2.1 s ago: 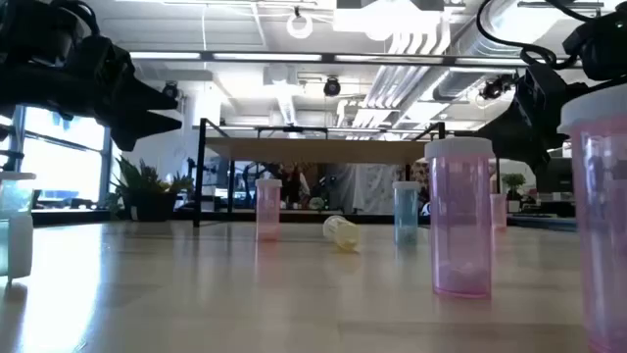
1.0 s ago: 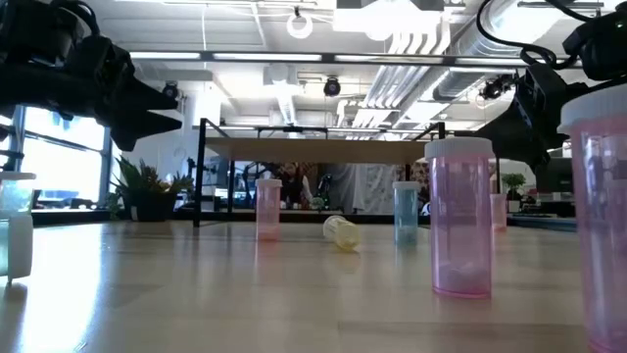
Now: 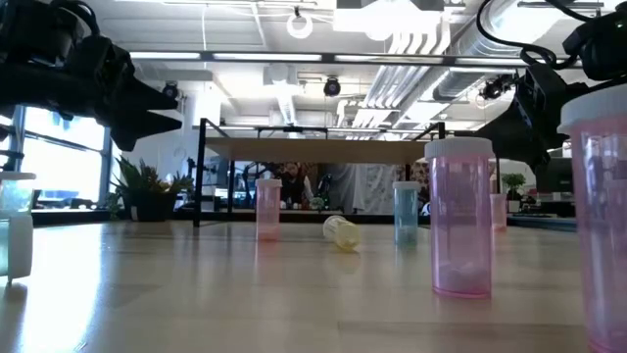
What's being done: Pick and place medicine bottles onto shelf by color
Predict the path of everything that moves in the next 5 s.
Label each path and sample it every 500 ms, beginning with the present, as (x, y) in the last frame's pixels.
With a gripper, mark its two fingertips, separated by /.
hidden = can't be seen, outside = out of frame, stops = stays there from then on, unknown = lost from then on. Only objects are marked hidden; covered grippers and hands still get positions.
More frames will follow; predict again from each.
robot's right gripper: (469, 143)/(471, 154) (469, 142)/(471, 154) (469, 142)/(471, 154) (469, 143)/(471, 154) (463, 117)/(465, 133) (466, 41)/(465, 58) (453, 20)/(452, 36) (434, 43)/(429, 68) (426, 83)/(418, 102) (409, 132)/(399, 144) (403, 173)/(393, 181)

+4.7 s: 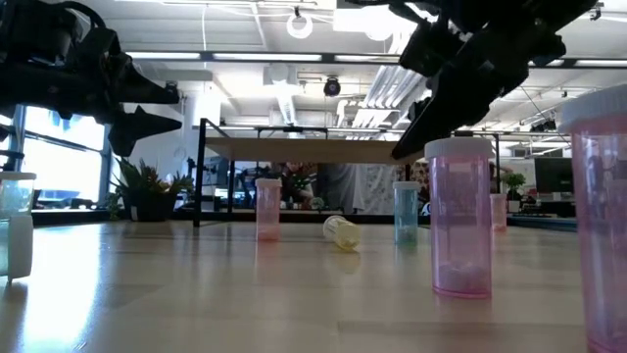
blue pill bottle: (406, 213) (406, 213) (406, 213) (406, 213) (357, 159) (328, 109) (345, 91) (372, 87) (394, 115) (397, 129) (391, 135)
robot's right gripper: (403, 150)/(393, 159) (405, 182)/(394, 189) (406, 191)/(397, 196) (402, 191)/(398, 195) (344, 131)/(347, 139) (322, 87)/(328, 92) (339, 79)/(344, 81) (366, 64)/(370, 65) (388, 107)/(393, 109) (389, 117)/(394, 119) (383, 126)/(388, 129)

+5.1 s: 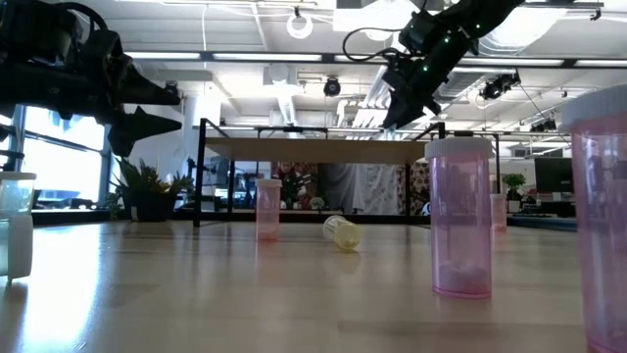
robot's left gripper: (184, 126)/(183, 105) (184, 126)/(183, 105) (184, 126)/(183, 105) (184, 127)/(184, 106) (186, 99)/(183, 72) (173, 49)/(168, 20) (128, 75)/(117, 46) (98, 102)/(75, 77) (65, 132)/(27, 111) (44, 163)/(7, 150) (35, 187)/(5, 185)
robot's right gripper: (383, 129)/(388, 131) (384, 129)/(389, 131) (383, 129)/(390, 132) (383, 121)/(392, 125) (383, 103)/(391, 108) (386, 94)/(393, 99) stops

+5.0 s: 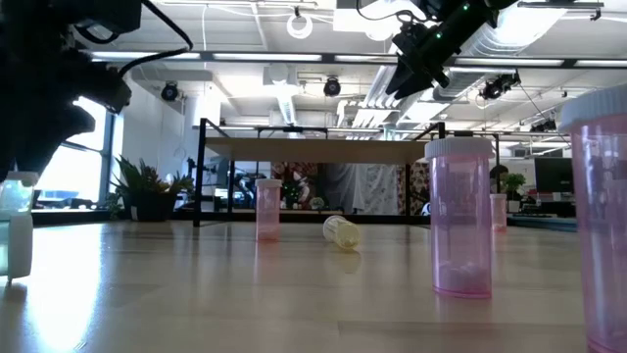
yellow pill bottle: (16, 212) (16, 212) (43, 192) (109, 143) (175, 97) (230, 71) (237, 75) (247, 99) (250, 122) (248, 132) (247, 133)
robot's left gripper: (35, 187)/(5, 185) (40, 192)/(16, 192) (32, 192)/(19, 192) (74, 161)/(64, 156) (191, 88)/(192, 80) (225, 64)/(229, 60) (234, 66)/(238, 65) (247, 88)/(250, 87) (246, 112)/(249, 111) (244, 123)/(246, 121) (244, 124)/(246, 122)

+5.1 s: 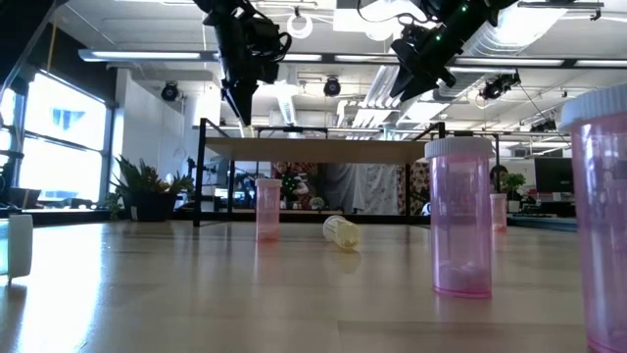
robot's left gripper: (244, 124)/(246, 122) (244, 124)/(246, 122) (246, 124)/(249, 122) (244, 124)/(246, 123) (242, 110)/(244, 108) (253, 82)/(255, 76) (265, 85)/(267, 78) (274, 81)/(276, 72) stops
robot's right gripper: (390, 98)/(399, 102) (390, 98)/(399, 102) (390, 98)/(399, 102) (390, 98)/(399, 102) (402, 77)/(412, 84) (440, 94)/(453, 101) (474, 134)/(490, 138) (485, 150)/(503, 154) (490, 156)/(511, 160) (488, 168)/(510, 171) (481, 178)/(507, 181)

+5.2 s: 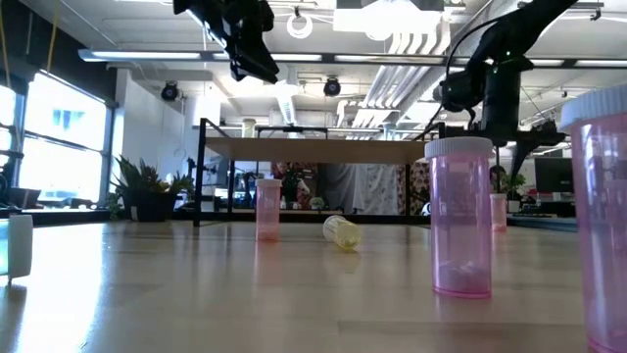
pink pill bottle: (498, 213) (498, 213) (498, 213) (497, 213) (499, 212) (494, 190) (471, 140) (440, 84) (402, 55) (374, 45) (355, 40)
robot's right gripper: (481, 186)/(508, 188) (484, 199)/(512, 199) (487, 200)/(510, 201) (485, 199)/(506, 200) (489, 200)/(503, 200) (486, 175)/(499, 175) (465, 122)/(476, 123) (439, 70)/(448, 72) (405, 40)/(412, 45) (375, 37)/(381, 43) (359, 29)/(365, 36)

